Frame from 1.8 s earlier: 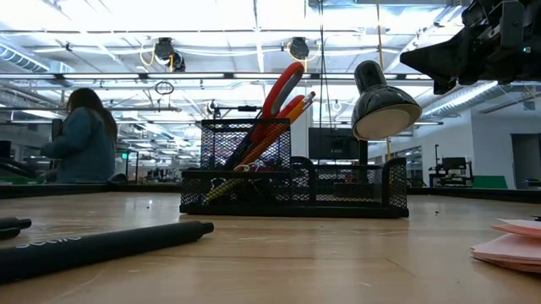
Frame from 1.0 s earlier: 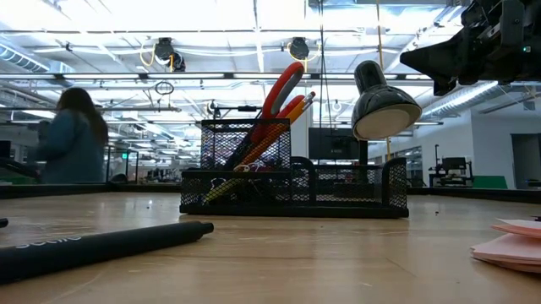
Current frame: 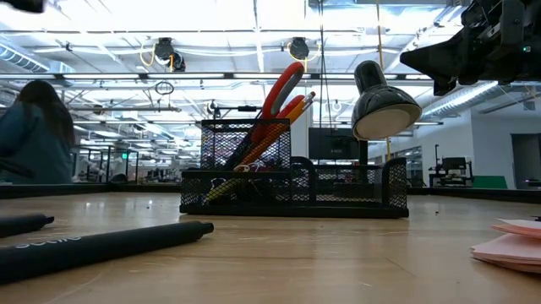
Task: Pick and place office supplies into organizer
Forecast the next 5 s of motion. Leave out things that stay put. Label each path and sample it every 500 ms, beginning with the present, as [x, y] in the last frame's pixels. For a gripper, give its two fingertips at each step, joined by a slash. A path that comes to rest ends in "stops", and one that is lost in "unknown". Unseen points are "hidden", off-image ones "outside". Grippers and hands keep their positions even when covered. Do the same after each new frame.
black pen: [21, 224] [21, 224] [19, 225] [20, 225] [21, 225] [21, 225] [21, 225] [22, 227] [23, 232] [24, 236] [72, 193]
robot's left gripper: outside outside outside outside outside outside outside outside outside outside [147, 185]/[148, 186]

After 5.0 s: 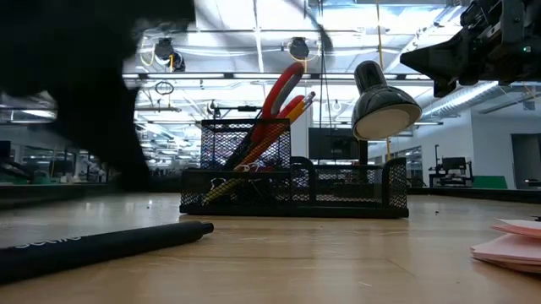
black pen: [72, 193] [175, 76] [239, 38] [246, 64] [253, 90] [252, 125] [245, 156] stops
robot's left gripper: [147, 185]/[148, 186] [208, 59]/[209, 59] [254, 15]/[254, 14] [261, 43]/[261, 42] [269, 53]/[269, 52] [274, 101]/[274, 100] [275, 113]/[276, 112] [273, 101]/[274, 94] [228, 50]/[233, 41] [204, 102]/[215, 87] [160, 147]/[171, 131]

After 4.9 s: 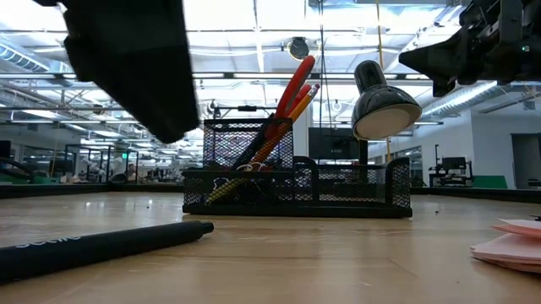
black pen with white logo: [95, 248] [95, 248] [95, 248] [112, 255] [132, 210] [144, 81] [178, 16] [243, 46] [266, 74] [252, 111] [253, 130]
robot's left gripper: [180, 138]/[190, 122] [156, 167]/[181, 143] [133, 263]/[145, 280] [123, 282]/[125, 287] [180, 216]/[177, 217] outside outside [271, 1]/[271, 0] [283, 48]/[283, 47] [267, 84]/[267, 83] [272, 108]/[272, 107]

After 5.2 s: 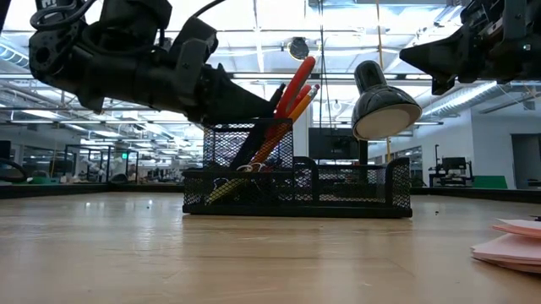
black pen with white logo: [254, 137] [244, 149] stops
pink sticky notes: [514, 247] [514, 247] [514, 247] [514, 247] [514, 247] [514, 247] [514, 247] [514, 247] [514, 247] [514, 247] [499, 244]
robot's left gripper: [271, 110]/[272, 107] [268, 85]/[271, 77] outside outside [212, 88]/[211, 87] [275, 102]/[276, 101] [270, 117]/[270, 118] [253, 108]/[252, 108] [234, 81]/[233, 81] [242, 75]/[242, 75] [248, 60]/[247, 60]
robot's right gripper: [403, 56]/[403, 56] [403, 56]/[403, 57] [403, 60]/[403, 60] [403, 71]/[403, 71] [405, 98]/[405, 98] [410, 64]/[410, 65] [405, 24]/[393, 30] outside outside outside outside

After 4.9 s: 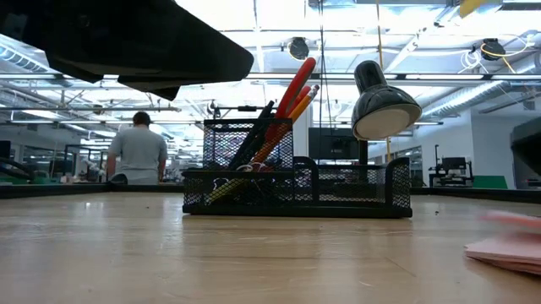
pink sticky notes: [511, 245] [455, 240] [450, 238] [450, 238] [450, 238] [450, 238] [450, 238] [451, 238] [456, 237] [465, 233] [466, 231]
robot's left gripper: [248, 61]/[247, 59] [246, 71]/[243, 68] [240, 55]/[238, 50] [305, 25]/[305, 17] [359, 72]/[361, 70] [344, 150]/[347, 149] [341, 188]/[344, 188] [339, 229]/[342, 231] [353, 239]/[356, 240] [357, 234]/[360, 236] [350, 200]/[352, 202]
robot's right gripper: outside outside outside [436, 150]/[436, 150] outside outside/[535, 85] outside/[507, 170] outside/[467, 203] [530, 275]/[465, 221] [527, 273]/[480, 236] [528, 274]/[480, 237]

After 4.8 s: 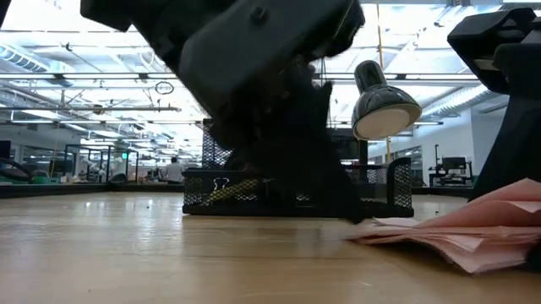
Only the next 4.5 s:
pink sticky notes: [467, 231] [466, 231] [465, 231] [465, 231] [469, 230] [471, 230] [473, 234] [475, 238] [474, 238] [477, 227]
robot's left gripper: [353, 213]/[356, 214] [329, 194]/[330, 197] [339, 182]/[343, 182] [324, 218]/[324, 218] [349, 238]/[350, 238] [351, 245]/[352, 245] [351, 249]/[352, 249] [358, 246]/[359, 247] [366, 245]/[367, 245] [369, 201]/[371, 201]
robot's right gripper: [528, 275]/[480, 237] [528, 274]/[481, 237] [526, 274]/[480, 237] [528, 274]/[482, 237] [532, 278]/[480, 236] outside/[510, 254] outside outside outside outside

